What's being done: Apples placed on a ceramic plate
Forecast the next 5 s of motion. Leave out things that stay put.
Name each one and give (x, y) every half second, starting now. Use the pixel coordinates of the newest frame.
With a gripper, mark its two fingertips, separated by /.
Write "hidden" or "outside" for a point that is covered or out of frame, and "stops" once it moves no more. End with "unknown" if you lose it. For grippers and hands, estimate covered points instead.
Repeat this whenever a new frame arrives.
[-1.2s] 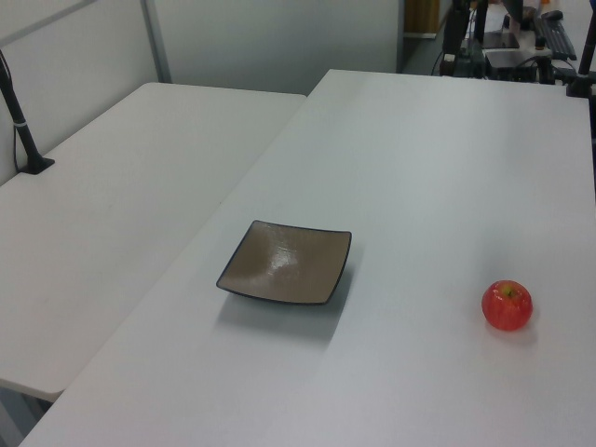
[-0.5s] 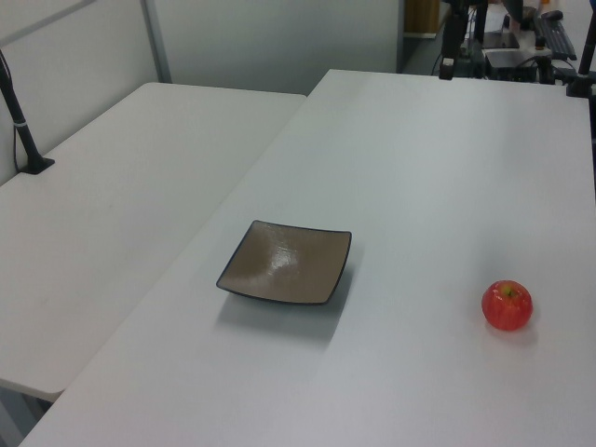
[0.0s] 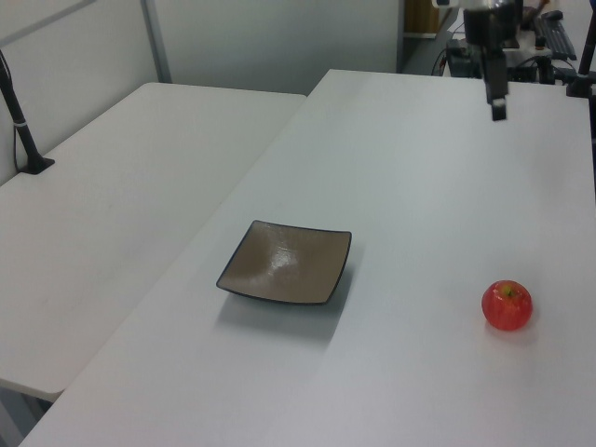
red apple: (507, 305) (507, 305) (507, 305) (507, 305) (507, 305) (507, 302) (502, 290) (466, 211) (396, 158) (325, 190) (297, 238)
gripper: (491, 104)/(495, 120) (550, 185)/(560, 213) (547, 258)/(556, 293) (522, 275)/(527, 309) (511, 277)/(516, 313) (512, 290)/(519, 322) (510, 286)/(515, 314) (476, 210)/(476, 234) (408, 152)/(402, 169) (332, 184)/(326, 202) (306, 236)/(300, 256)

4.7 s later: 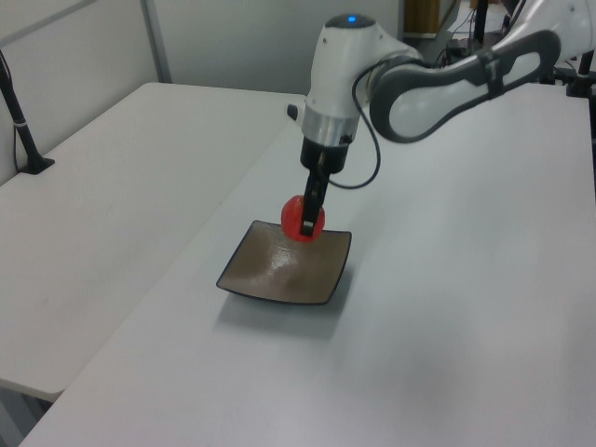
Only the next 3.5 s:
red apple: (303, 219) (292, 254) (276, 260) (285, 259) stops
gripper: (313, 212)/(308, 231) (302, 248)/(297, 269) (302, 243)/(296, 273) (305, 189)/(298, 217) (397, 82)/(385, 103) (484, 66)/(470, 85) (456, 75)/(446, 93) (447, 74)/(437, 91)

